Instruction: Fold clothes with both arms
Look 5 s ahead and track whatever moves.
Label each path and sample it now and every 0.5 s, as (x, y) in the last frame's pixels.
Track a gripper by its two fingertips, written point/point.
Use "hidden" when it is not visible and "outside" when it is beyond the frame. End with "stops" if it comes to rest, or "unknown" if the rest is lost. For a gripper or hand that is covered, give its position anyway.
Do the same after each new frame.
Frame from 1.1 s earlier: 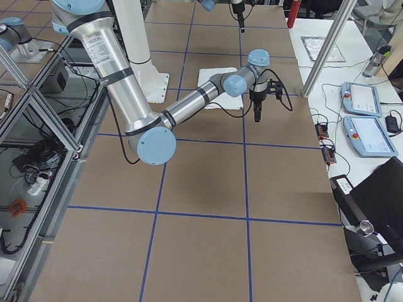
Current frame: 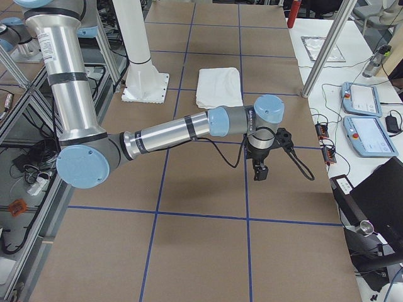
robot's right gripper: (249, 159)/(256, 179) (240, 172)/(246, 193) (235, 184)/(237, 206) (233, 188)/(233, 211) (228, 195)/(227, 218) (224, 200)/(223, 223) stops

